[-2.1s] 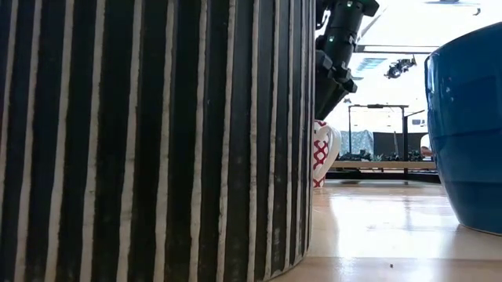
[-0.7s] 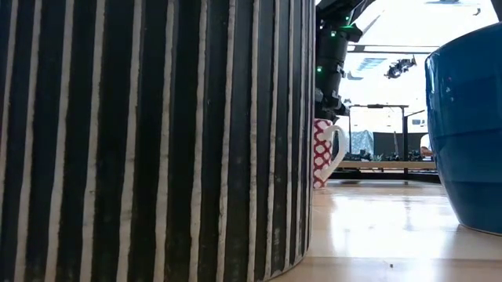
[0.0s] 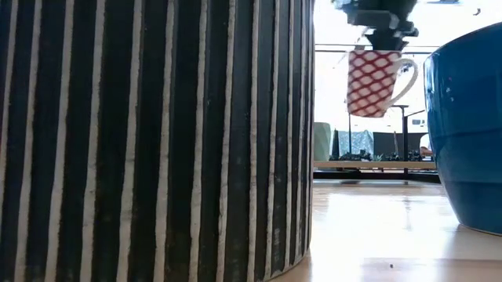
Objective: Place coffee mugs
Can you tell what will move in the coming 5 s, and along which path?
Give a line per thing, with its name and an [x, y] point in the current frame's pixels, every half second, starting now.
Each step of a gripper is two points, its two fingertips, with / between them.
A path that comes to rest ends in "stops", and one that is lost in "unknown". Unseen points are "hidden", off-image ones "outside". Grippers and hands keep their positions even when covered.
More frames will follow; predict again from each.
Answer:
red and white patterned mug: [374, 84] [374, 93] [359, 134] [352, 139] stops
robot's right gripper: [377, 78]/[377, 78] [377, 87]/[377, 87] [364, 126]/[364, 126] [357, 131]/[357, 131] [356, 131]/[360, 130] [358, 127]/[363, 125] [339, 41]/[342, 50] outside outside outside/[475, 13] [466, 61]/[463, 70]

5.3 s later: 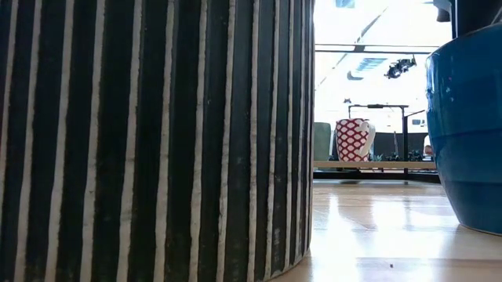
blue mug with white handle: [496, 129] [496, 129] [496, 129] [494, 129] [484, 125] [437, 107] [391, 88] [389, 81] [406, 90] [406, 104] [398, 118]
robot's right gripper: [465, 50]/[462, 62] [482, 53]/[479, 65] [477, 103]/[475, 108] [486, 131]/[483, 133] outside [472, 94]/[472, 94] [403, 84]/[403, 84] [400, 73]/[400, 73] [415, 82]/[415, 82] [407, 105]/[407, 105] [402, 116]/[402, 116]

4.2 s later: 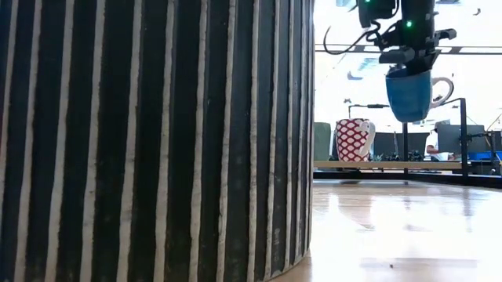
blue mug with white handle: [411, 96] [403, 110] [395, 124] [390, 133] [390, 135] [391, 136] [394, 138] [395, 139] [394, 139] stops
robot's right gripper: [419, 85]/[419, 85] [416, 113]/[416, 113] [401, 116]/[401, 116] [400, 126]/[400, 126] [401, 126]/[401, 126] [402, 127]/[402, 127] [404, 127]/[404, 127] [408, 133]/[408, 133] [407, 133]/[407, 133] [398, 134]/[405, 132] [390, 117]/[398, 115]

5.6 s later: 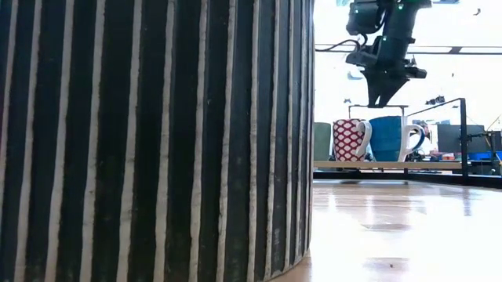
robot's left gripper: [135, 58]/[136, 53] [135, 58]/[136, 53] [135, 58]/[136, 53] [135, 58]/[136, 53] [135, 58]/[136, 53] [118, 49]/[120, 36] [78, 72]/[78, 67] [99, 88]/[97, 87] [107, 108]/[102, 109] [106, 118]/[99, 118] [93, 137]/[85, 138]
robot's right gripper: [373, 106]/[380, 107] [387, 127]/[395, 127] [388, 128]/[395, 128] [388, 128]/[396, 127] [380, 122]/[387, 126] [401, 118]/[405, 122] [404, 115]/[408, 118] [393, 111]/[397, 115] [393, 111]/[398, 115] [402, 107]/[405, 111] [409, 103]/[413, 108]

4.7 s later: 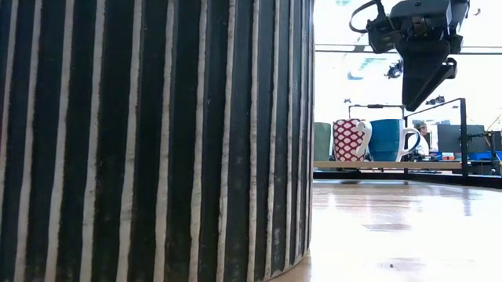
solid red mug: hidden hidden hidden hidden hidden hidden [312, 138] [310, 141] [306, 146] [309, 153] [311, 154]
robot's left gripper: [99, 128]/[91, 128] [92, 137]/[88, 138] [107, 118]/[107, 118] [171, 31]/[171, 31] [266, 20]/[267, 20] [303, 75]/[303, 75] [308, 122]/[308, 122] [308, 128]/[308, 128] [307, 128]/[308, 127] [306, 128]/[307, 127] [311, 104]/[312, 103]
robot's right gripper: [406, 105]/[410, 110] [409, 102]/[413, 107] [399, 100]/[403, 105] [397, 84]/[399, 92] [500, 30]/[494, 47] outside outside outside outside outside outside

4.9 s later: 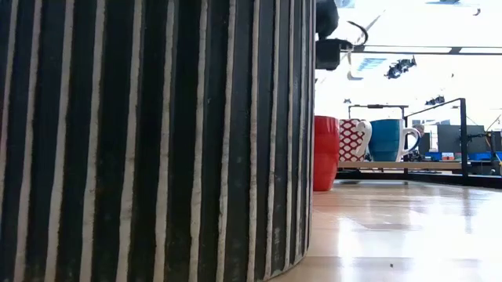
robot's left gripper: [310, 116]/[312, 114] [243, 65]/[243, 62] [145, 5]/outside outside outside outside outside [40, 100]/[40, 100] outside [268, 19]/[268, 18] [319, 41]/[319, 40]
robot's right gripper: outside outside outside outside outside outside outside [494, 35]/[492, 50] [483, 34]/[481, 48] [487, 32]/[486, 47] outside

